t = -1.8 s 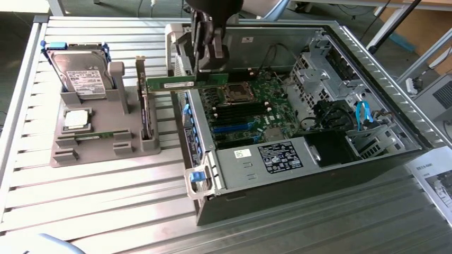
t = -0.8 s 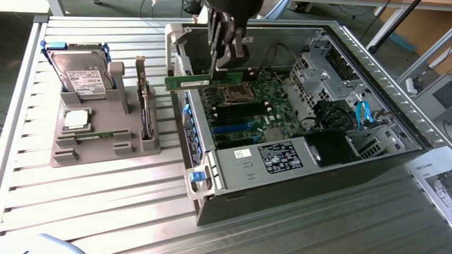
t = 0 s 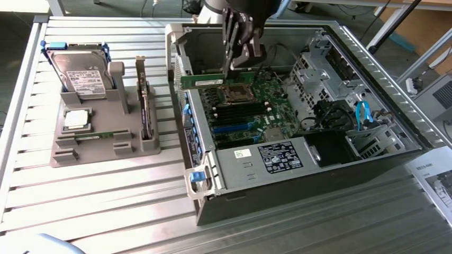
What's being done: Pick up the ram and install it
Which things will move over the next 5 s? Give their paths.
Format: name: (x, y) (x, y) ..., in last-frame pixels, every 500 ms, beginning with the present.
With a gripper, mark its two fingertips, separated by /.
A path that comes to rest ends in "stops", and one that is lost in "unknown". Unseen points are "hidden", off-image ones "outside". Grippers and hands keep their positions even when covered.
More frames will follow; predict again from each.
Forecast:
green RAM stick: (218, 80) (225, 79) (233, 78) (240, 78) (247, 77) (255, 77) (260, 77) (265, 76) stops
gripper: (232, 74)/(233, 75) (240, 74)/(241, 74) (247, 73)/(248, 74) (254, 73)/(254, 74) (260, 73)/(261, 73) (267, 72)/(267, 73) (273, 72)/(273, 72) (277, 71)/(278, 72) stops

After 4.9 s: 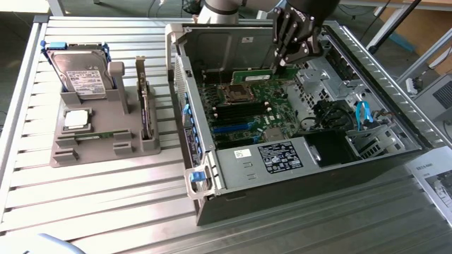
gripper: (277, 70)/(278, 71) (276, 68)/(277, 69) (275, 67)/(276, 67) (274, 65)/(275, 65) (273, 63)/(274, 64) (272, 61)/(273, 62) (272, 61)/(272, 62) (271, 63)/(272, 64) stops

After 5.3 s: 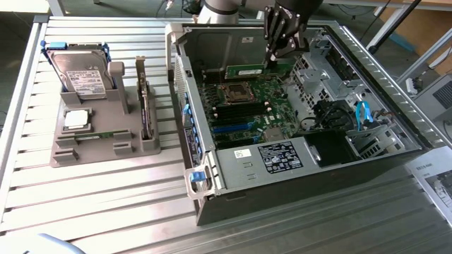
green RAM stick: (258, 70) (257, 68) (256, 67) (256, 67) (256, 67) (256, 66) (255, 67) (254, 69) (253, 72) (252, 74) (251, 77)
gripper: (269, 65)/(269, 66) (268, 63)/(268, 64) (267, 62)/(267, 63) (266, 62)/(267, 62) (266, 62)/(266, 62) (266, 62)/(266, 62) (266, 62)/(266, 63) (265, 64)/(265, 65) (264, 67)/(264, 68) (263, 71)/(263, 71) (261, 74)/(262, 75)

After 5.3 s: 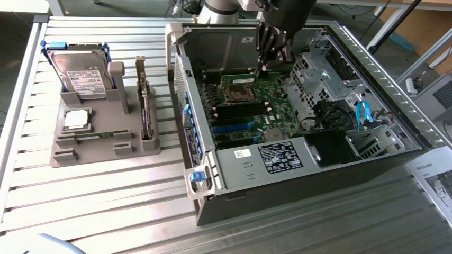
green RAM stick: (251, 78) (250, 80) (250, 83) (249, 85) (248, 86) (248, 87) (247, 89) (247, 90) (247, 91) stops
gripper: (261, 76)/(261, 76) (260, 78)/(260, 79) (259, 80)/(259, 80) (258, 81)/(259, 82) (258, 83)/(258, 83) (258, 84)/(258, 85) (257, 85)/(257, 86) (256, 87)/(257, 87) (256, 88)/(256, 89) stops

